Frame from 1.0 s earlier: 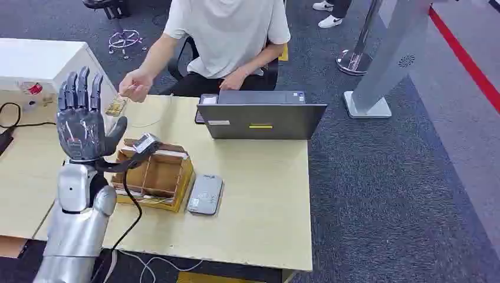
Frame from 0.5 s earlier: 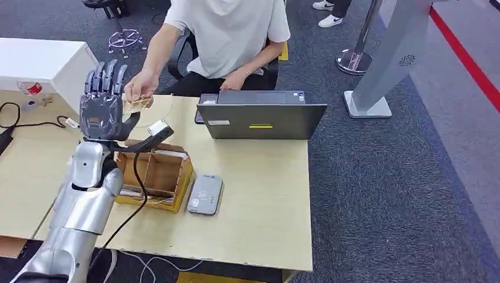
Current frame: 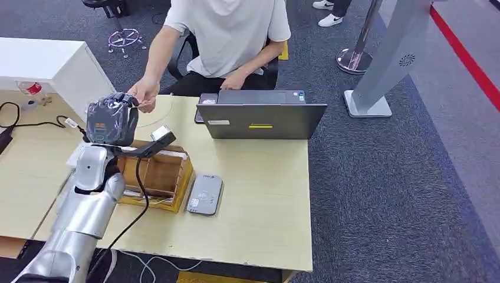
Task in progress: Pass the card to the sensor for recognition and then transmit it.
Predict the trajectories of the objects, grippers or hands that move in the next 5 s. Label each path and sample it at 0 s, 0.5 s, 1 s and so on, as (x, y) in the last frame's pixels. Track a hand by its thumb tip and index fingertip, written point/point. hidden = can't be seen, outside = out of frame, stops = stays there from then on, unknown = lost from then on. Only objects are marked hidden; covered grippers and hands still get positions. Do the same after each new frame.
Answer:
gold printed card: (137, 105) (141, 118) (210, 156) hidden hidden hidden hidden hidden (138, 62) (132, 61) (170, 112)
robot hand: (134, 109)/(132, 99) (143, 120)/(141, 112) (206, 160)/(209, 151) (213, 176)/(215, 167) (216, 190)/(217, 180) (209, 192)/(211, 183) (202, 194)/(204, 185) (175, 144)/(174, 134) (142, 81)/(139, 70) (129, 70)/(123, 53) (157, 125)/(149, 87)
human hand on the left: (138, 102)/(132, 102) (192, 97)/(196, 101) (193, 97)/(197, 101) (192, 96)/(196, 100) (193, 97)/(197, 100) (193, 97)/(197, 100) (192, 96)/(198, 100) (173, 88)/(178, 99) (149, 77)/(153, 98) (127, 58)/(130, 70) (168, 106)/(164, 111)

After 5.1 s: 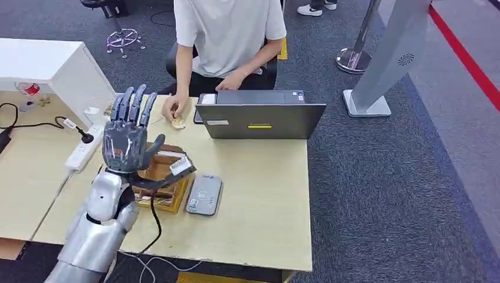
gold printed card: hidden hidden hidden hidden hidden hidden (153, 199) (148, 194) (133, 150) (112, 106) (114, 114)
divided cardboard box: (152, 175) (152, 175) (152, 175) (152, 175) (152, 175) (152, 175) (151, 180) (149, 188) stops
robot hand: (163, 136)/(154, 94) (171, 201)/(169, 157) (169, 217)/(167, 172) (159, 211)/(155, 167) (153, 209)/(149, 165) (151, 204)/(148, 174) (147, 196)/(145, 186) (143, 189)/(141, 178) (127, 146)/(124, 134) (105, 94)/(101, 80) (104, 93)/(100, 75)
human hand on the left: (177, 116)/(171, 120) (180, 119)/(176, 125) (190, 101)/(192, 106) (192, 97)/(196, 102) (189, 96)/(195, 101) (187, 95)/(195, 101) (187, 95)/(195, 101) (187, 95)/(195, 101) (181, 97)/(184, 103) (144, 96)/(143, 105) (105, 89)/(108, 103)
human hand on the right: (220, 80)/(215, 88) (220, 80)/(215, 88) (221, 80)/(216, 88) (222, 80)/(218, 88) (222, 80)/(218, 88) (238, 70)/(238, 77) (253, 53)/(258, 61) outside outside outside outside

